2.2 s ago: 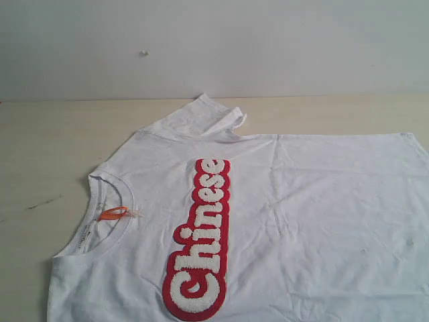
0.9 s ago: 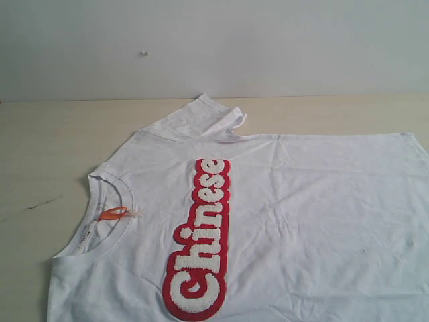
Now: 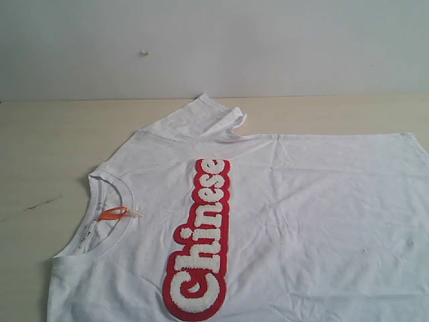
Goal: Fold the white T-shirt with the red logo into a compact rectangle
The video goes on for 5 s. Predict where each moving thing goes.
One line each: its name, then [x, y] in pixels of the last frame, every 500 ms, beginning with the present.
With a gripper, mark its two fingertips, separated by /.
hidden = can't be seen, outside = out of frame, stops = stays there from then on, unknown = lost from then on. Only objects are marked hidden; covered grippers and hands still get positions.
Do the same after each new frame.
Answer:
robot's left gripper: outside outside outside [114, 36]/[114, 35] [120, 62]/[120, 63] [108, 92]/[108, 93] [104, 94]/[104, 95] [114, 58]/[115, 58] [103, 145]/[103, 145] [74, 241]/[74, 241] [61, 253]/[61, 253]
robot's right gripper: outside outside outside outside [418, 122]/[418, 122] [398, 131]/[399, 130] [396, 122]/[396, 122] stops

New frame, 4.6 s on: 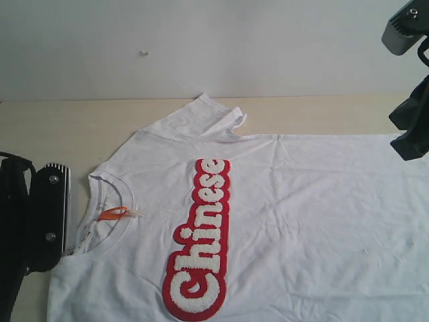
robot's left gripper: [69, 250]/[69, 251] [64, 239]/[64, 240] [94, 192]/[94, 192] [119, 202]/[119, 202] [122, 186]/[119, 238] [122, 190]/[118, 241] [122, 193]/[118, 244] [104, 171]/[94, 221] [107, 170]/[94, 220] [114, 197]/[102, 244] [111, 199]/[98, 245]
robot's right gripper: [396, 122]/[396, 121] [388, 122]/[389, 122] [403, 181]/[403, 181] [381, 196]/[381, 196] [362, 203]/[369, 161] [345, 202]/[363, 145] [357, 208]/[377, 151] [400, 216]/[400, 152] outside [422, 230]/[417, 175] [419, 230]/[417, 175]

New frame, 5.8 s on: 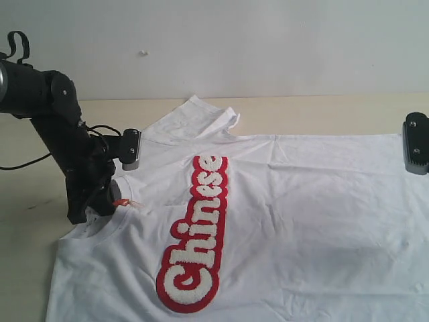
white T-shirt with red logo: [249, 223] [247, 222] [245, 221] [243, 220] [221, 191] [212, 190] [203, 189] [194, 188] [216, 237] [201, 255] [199, 247]
robot's left gripper: [107, 217]/[106, 221] [102, 222]/[101, 226] [102, 222]/[101, 226] [89, 196]/[88, 201] [59, 124]/[59, 129] [48, 75]/[48, 81] [14, 32]/[15, 39] outside outside outside [55, 152]/[57, 157]
robot's right gripper: outside outside outside outside outside outside outside outside outside outside [391, 175]/[393, 174]

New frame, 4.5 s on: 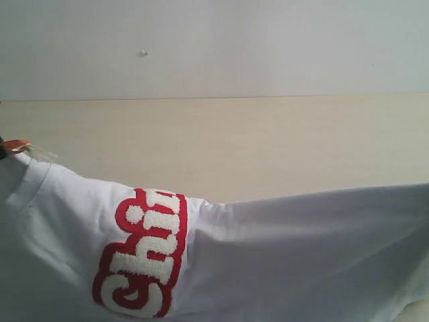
white T-shirt with red logo: [201, 255] [199, 247] [197, 240] [195, 236] [192, 233] [191, 231] [191, 231] [190, 228] [186, 216] stops
robot's left gripper: outside [55, 152]/[57, 157] [50, 158]/[53, 161] [34, 146]/[68, 162] outside/[51, 141] [30, 167]/[32, 167] [71, 227]/[72, 227] [81, 235]/[81, 235] [77, 220]/[78, 220] [57, 241]/[60, 240] outside/[61, 308]
robot's right gripper: outside [391, 175]/[393, 174] [375, 174]/[376, 173] [363, 193]/[399, 160] [375, 172]/[411, 144] [370, 188]/[371, 187] [338, 219]/[339, 219] [338, 239]/[338, 239] [337, 207]/[337, 207] [355, 180]/[355, 179] [355, 178]/[356, 178]

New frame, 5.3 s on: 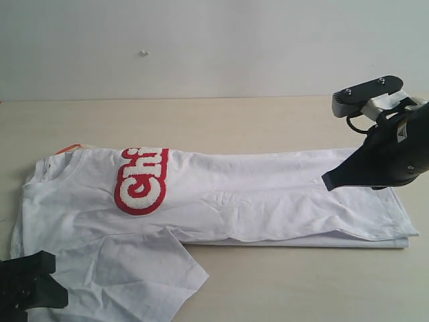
white T-shirt with red logo: [184, 216] [184, 216] [186, 215] [195, 212] [204, 209] [214, 199] [216, 196] stops
robot's left gripper: [30, 321]/[71, 299] outside/[72, 303] outside/[67, 314] outside/[92, 300] [107, 274]/[109, 273] [119, 191]/[120, 190] [112, 156]/[116, 146] [103, 162]/[111, 145] [138, 191]/[144, 184] [141, 172]/[148, 165] [110, 137]/[117, 130]

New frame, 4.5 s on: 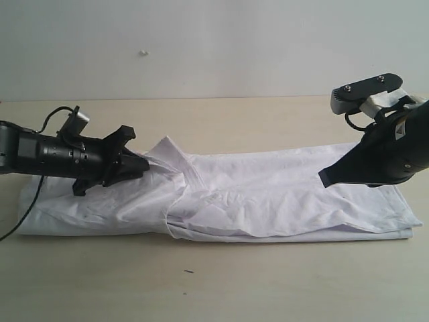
white T-shirt with red logo: [216, 195] [216, 195] [216, 195] [216, 195] [216, 195] [218, 196] [184, 187] [177, 183] [203, 186] [223, 188] [242, 189]
robot's left gripper: [141, 172]/[148, 165] [110, 137]/[117, 130] outside/[26, 158] [9, 197]/[37, 177] [28, 204]/[51, 184] [89, 204]/[94, 202] [15, 167]/[21, 164] [75, 114]/[80, 110] [159, 123]/[165, 120] [248, 148]/[258, 143] [257, 142]/[264, 139]
robot's right gripper: [351, 176]/[351, 176] [351, 176]/[351, 176] [350, 176]/[351, 176] [349, 178]/[349, 178] [349, 178]/[350, 178] [349, 179]/[350, 179] [350, 179]/[350, 179] [347, 179]/[347, 179] [347, 179]/[347, 179] [346, 178]/[346, 178] [346, 222]/[346, 222]

